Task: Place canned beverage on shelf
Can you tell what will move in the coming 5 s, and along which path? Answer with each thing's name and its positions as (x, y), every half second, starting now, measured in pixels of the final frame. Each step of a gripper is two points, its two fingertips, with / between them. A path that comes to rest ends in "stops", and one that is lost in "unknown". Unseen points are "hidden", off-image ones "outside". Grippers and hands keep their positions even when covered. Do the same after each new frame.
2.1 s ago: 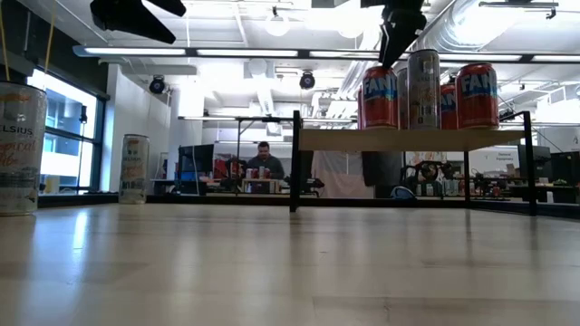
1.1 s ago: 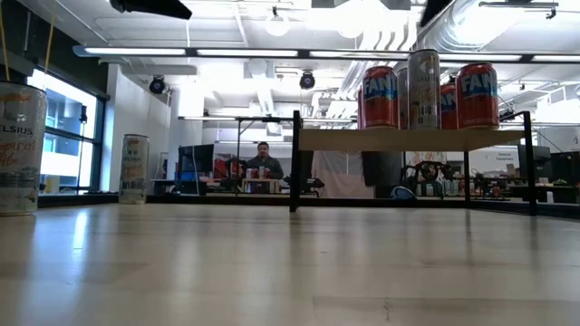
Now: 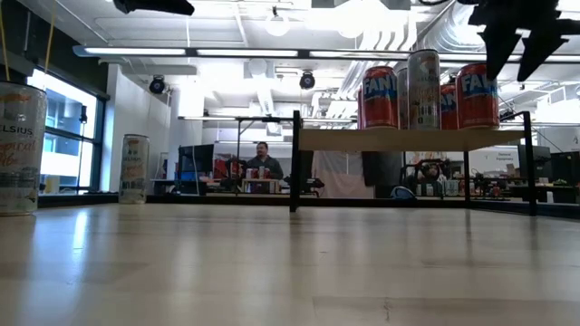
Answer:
robot's left gripper: (194, 9)/outside (194, 8)/outside (194, 8)/outside (193, 8)/outside (191, 0)/outside outside outside outside outside outside outside
robot's right gripper: (492, 81)/(520, 82) (475, 83)/(496, 84) (472, 83)/(492, 83) (471, 82)/(492, 83) (472, 80)/(506, 84) (455, 85)/(496, 88) (460, 85)/(500, 85) (458, 84)/(497, 83) (458, 85)/(496, 83) (455, 87)/(490, 86) (459, 87)/(495, 84)

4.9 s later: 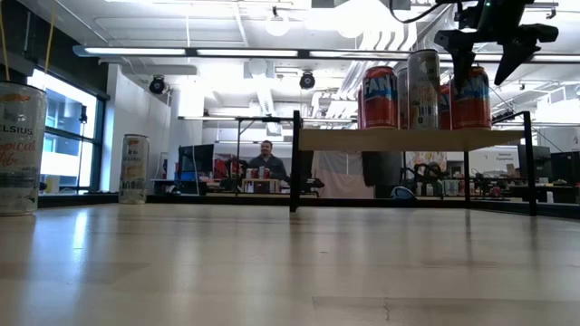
white Celsius can: (15, 149) (15, 149) (15, 149) (15, 149) (15, 149) (15, 149) (15, 149) (17, 149) (16, 149) (16, 149) (41, 123)
robot's left gripper: outside outside outside (88, 29)/(78, 5) (117, 53)/(106, 46) (82, 77)/(84, 71) (15, 100)/(11, 80) (19, 102)/(22, 87) (11, 113)/(26, 103) (6, 112)/(12, 102) (16, 111)/(16, 105)
robot's right gripper: (459, 88)/(495, 85) (455, 78)/(490, 76) (438, 21)/(463, 32) outside/(440, 12) outside/(425, 0) outside outside outside outside stops

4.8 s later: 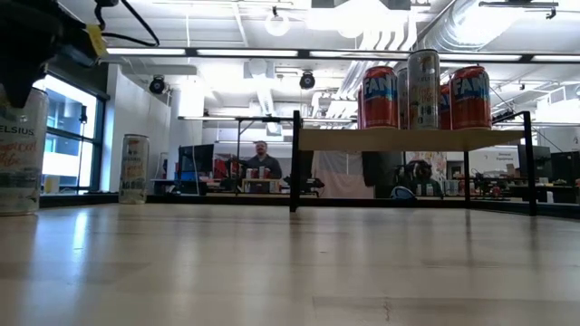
white Celsius can: (17, 149) (77, 84) (188, 68) (248, 118) (252, 141) (251, 145) (250, 151) stops
robot's left gripper: (10, 112)/(13, 106) (71, 63)/(65, 46) (183, 47)/(176, 29) (239, 97)/(239, 86) (245, 109)/(245, 96) (252, 113)/(253, 96) (252, 112)/(252, 94) (250, 104)/(247, 81) (232, 23)/outside outside outside
robot's right gripper: outside outside outside (408, 3)/(407, 26) (410, 15)/(410, 36) (409, 15)/(410, 36) (409, 14)/(409, 35) (389, 9)/(395, 33) outside/(351, 18) (281, 2)/(292, 31) (259, 14)/(266, 42)

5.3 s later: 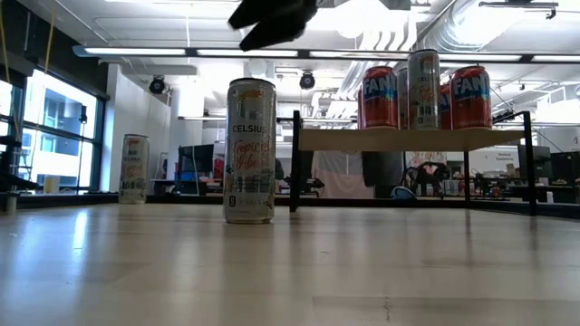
white Celsius can: (250, 150) (250, 150) (250, 150) (250, 150) (250, 150) (250, 150) (268, 110) (298, 43) (319, 67) (329, 83) (331, 92)
robot's left gripper: outside (175, 9)/outside (157, 43)/(159, 30) (161, 97)/(165, 89) (158, 117)/(164, 111) (158, 130)/(162, 120) (152, 137)/(155, 125) stops
robot's right gripper: (238, 25)/(245, 47) (243, 8)/(248, 37) (244, 27)/(249, 54) (249, 56)/(256, 78) (250, 88)/(261, 103) (244, 97)/(253, 112) (256, 61)/(259, 76) outside/(299, 11) (320, 29)/(322, 37) (331, 64)/(333, 71) (329, 65)/(332, 72)

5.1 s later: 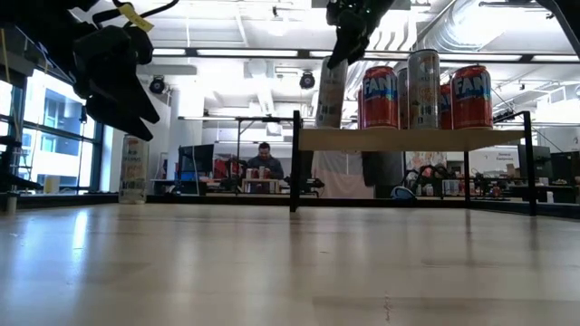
robot's left gripper: (150, 138)/(157, 122) (152, 137)/(156, 123) (172, 118)/(174, 101) (170, 117)/(162, 90) (194, 51)/(200, 33) (195, 54)/(202, 39) (196, 55)/(205, 41) (196, 55)/(205, 41) (196, 55)/(205, 41) (195, 56)/(207, 43) (165, 71)/(186, 73)
robot's right gripper: (330, 65)/(332, 72) (331, 67)/(334, 73) (329, 73)/(333, 79) (328, 74)/(333, 80) (326, 73)/(331, 79) (322, 57)/(326, 64) (342, 64)/(345, 69) (344, 70)/(349, 71) (343, 62)/(348, 63) (313, 45)/(320, 47) (336, 2)/(337, 9)

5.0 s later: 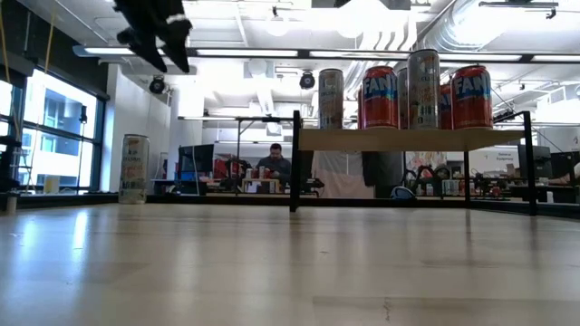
robot's left gripper: (165, 71)/(186, 73) (145, 102)/(162, 111) (126, 122)/(139, 135) (126, 124)/(140, 136) (142, 114)/(167, 120) (144, 121)/(170, 127) (145, 109)/(174, 120) (137, 100)/(173, 108) (131, 128)/(167, 130) (126, 140)/(162, 143) (123, 148)/(158, 149)
robot's right gripper: (336, 2)/(337, 9) outside outside outside outside outside outside outside outside outside outside

